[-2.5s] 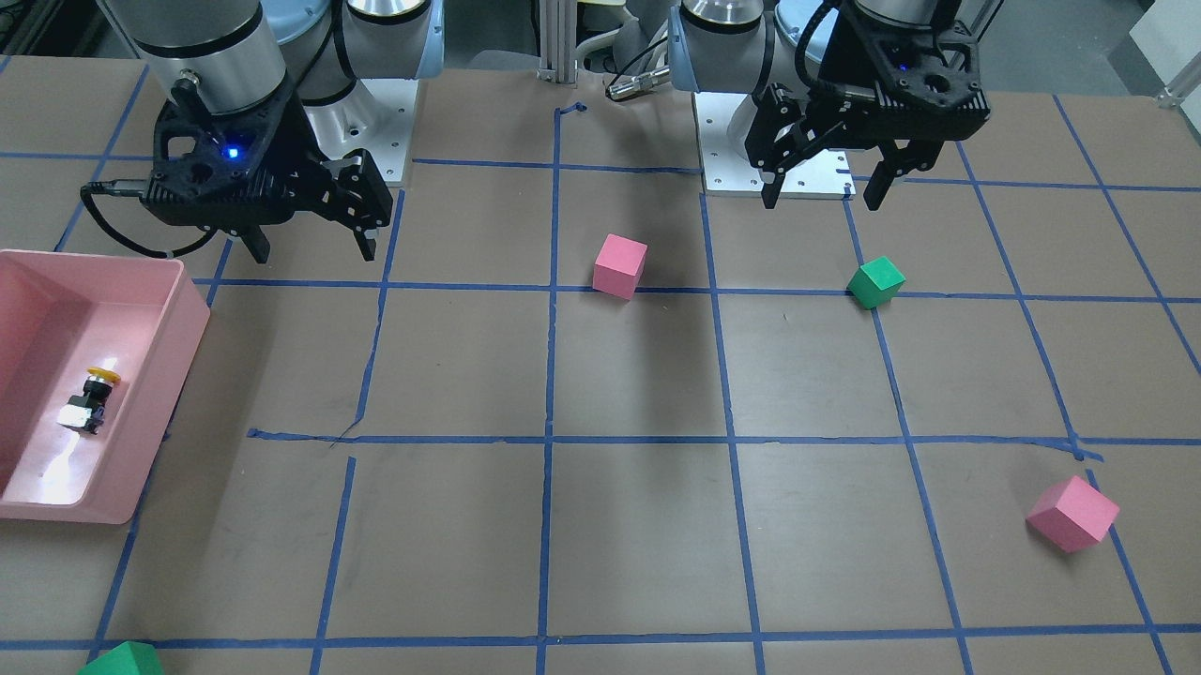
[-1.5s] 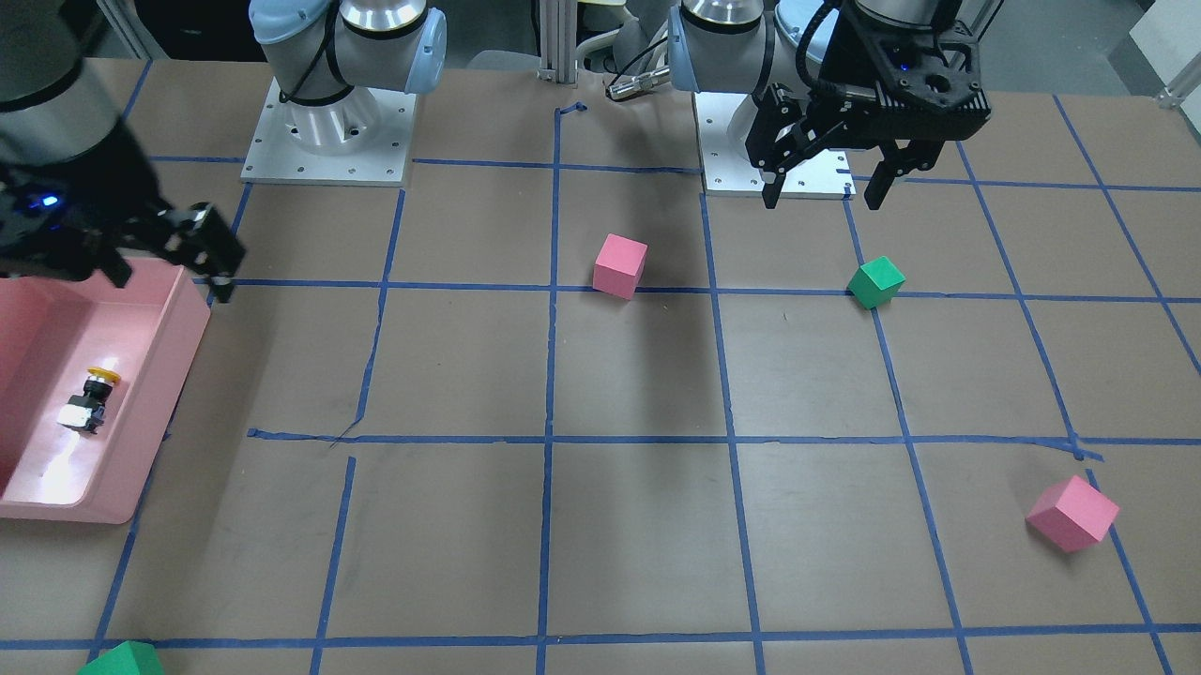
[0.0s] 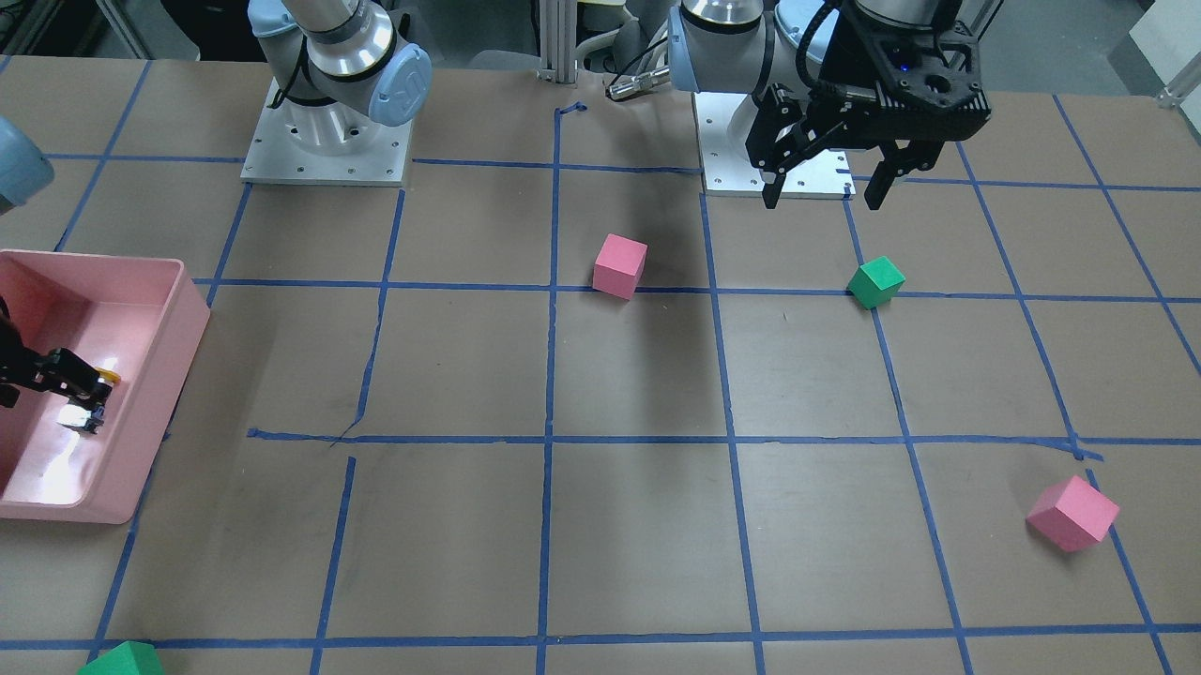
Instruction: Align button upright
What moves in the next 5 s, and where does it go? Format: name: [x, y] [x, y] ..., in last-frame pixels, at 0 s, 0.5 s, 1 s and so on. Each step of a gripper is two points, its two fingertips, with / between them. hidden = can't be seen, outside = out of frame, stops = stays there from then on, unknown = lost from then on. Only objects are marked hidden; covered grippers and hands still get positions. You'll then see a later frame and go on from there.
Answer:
yellow-capped push button: [88, 399] [88, 399] [88, 399] [82, 399] [76, 398] [63, 396] [35, 392] [90, 387] [268, 388] [446, 390] [538, 387]
robot's right gripper: [93, 405]/[20, 402] [97, 407]/[25, 405] [104, 418]/[35, 416] [112, 417]/[45, 414] [109, 412]/[48, 410] [86, 407]/[54, 405] [65, 407]/[32, 405] [59, 398]/[20, 399] [231, 396]/[191, 402] [461, 392]/[426, 396] [586, 388]/[556, 391]

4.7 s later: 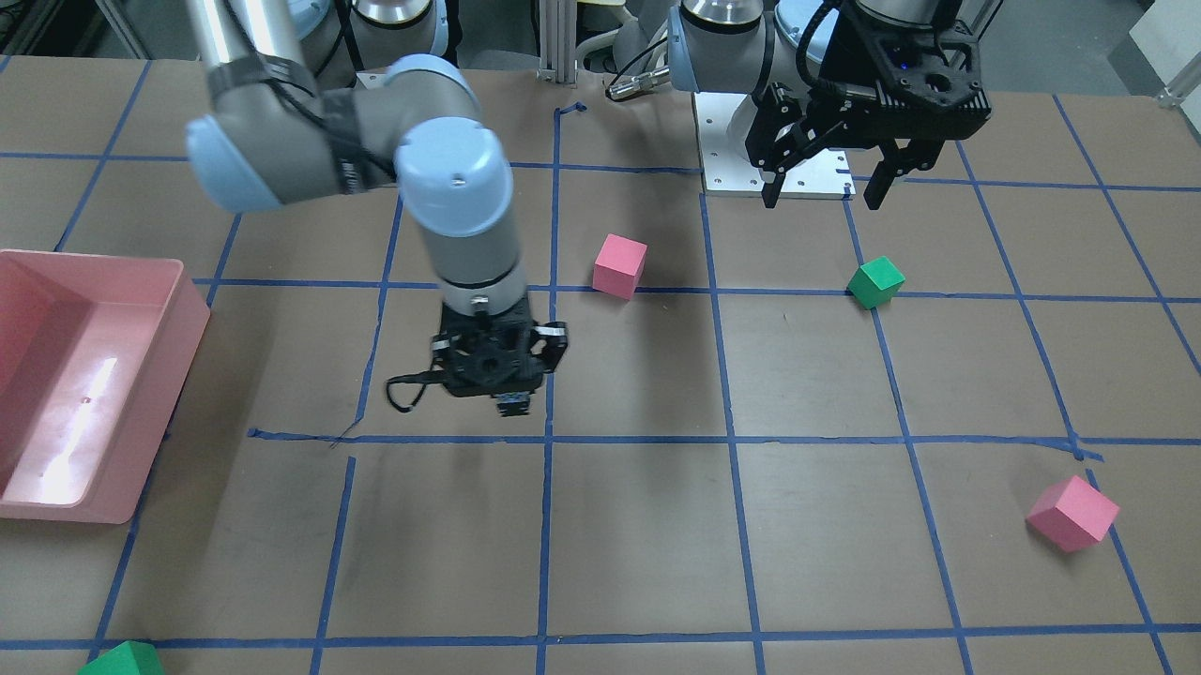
yellow-capped push button: [510, 390] [554, 386] [570, 384] stops
robot's left gripper: [865, 204]/[773, 204] [865, 204]/[773, 205] [865, 205]/[773, 205] [866, 209]/[774, 209] [862, 225]/[773, 227] [794, 241]/[715, 246] [684, 261]/[612, 268] [622, 295]/[556, 303] [600, 333]/[538, 339] [597, 360]/[540, 364] [588, 364]/[537, 366]
robot's right gripper: [527, 385]/[494, 389] [592, 386]/[563, 389] [583, 382]/[555, 384] [583, 379]/[550, 382] [590, 351]/[522, 357] [510, 308]/[431, 311] [413, 232]/[313, 234] [337, 211]/[233, 214] [333, 230]/[230, 231] [341, 233]/[235, 230] [342, 233]/[236, 229]

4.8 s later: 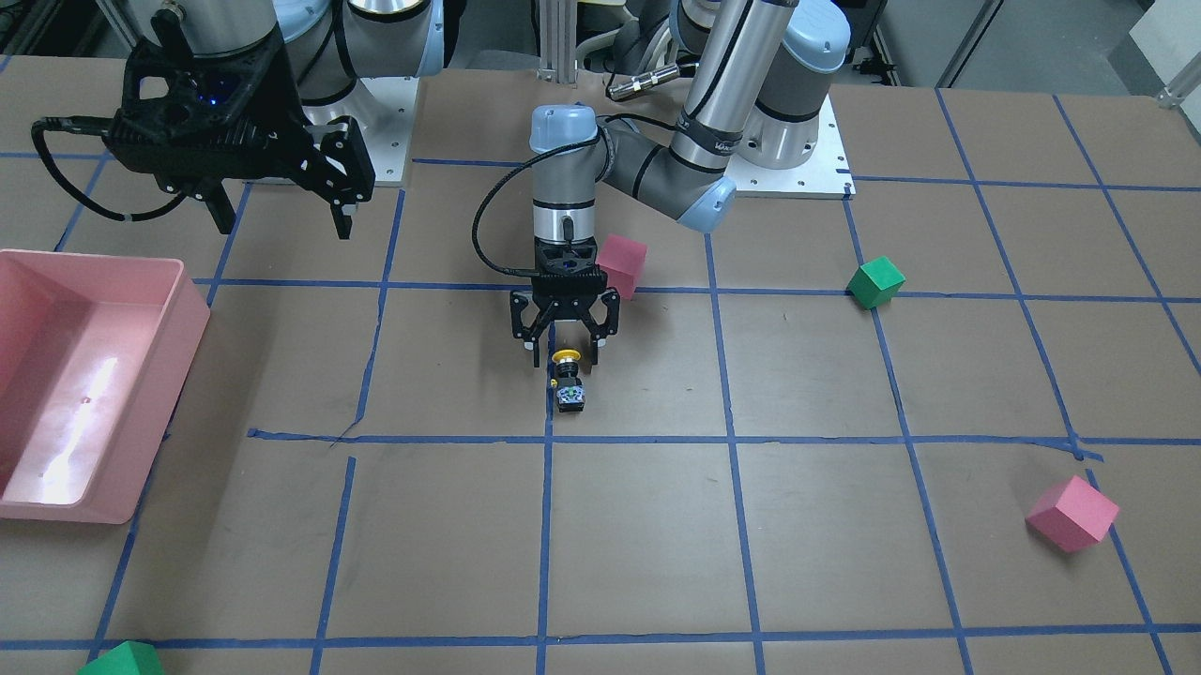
yellow-capped push button: [567, 381] [569, 380] [571, 380] [582, 393] [592, 407] [591, 402] [573, 397] [549, 404] [545, 411] [540, 418] [537, 422]
robot's left gripper: [591, 364]/[539, 367] [585, 364]/[539, 365] [579, 365]/[551, 366] [570, 374]/[541, 374] [594, 394]/[565, 395] [599, 379]/[571, 383] [570, 364]/[547, 377] [552, 384]/[537, 403] [542, 396]/[528, 417] [549, 400]/[527, 434] [577, 383]/[540, 425]

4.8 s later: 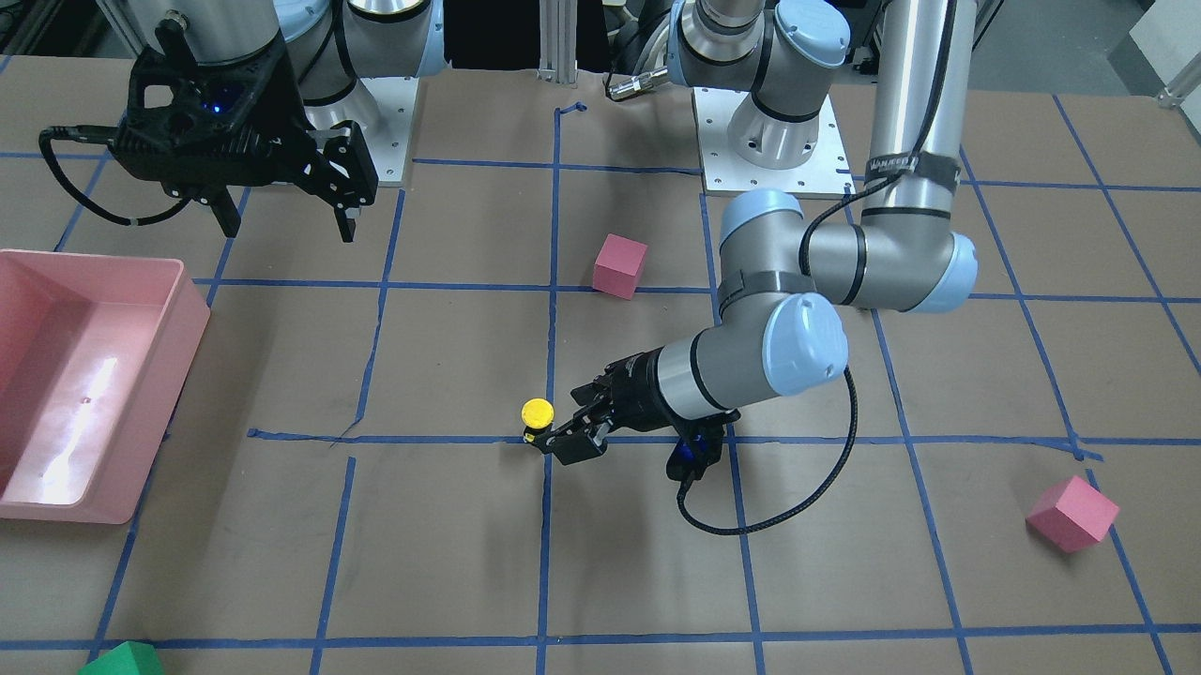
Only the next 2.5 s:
robot's left gripper: [574, 399]/[542, 443] [570, 320]/[521, 351] [642, 225]/[566, 223] [770, 184]/[678, 169] [840, 183]/[740, 178] [821, 179]/[725, 179]

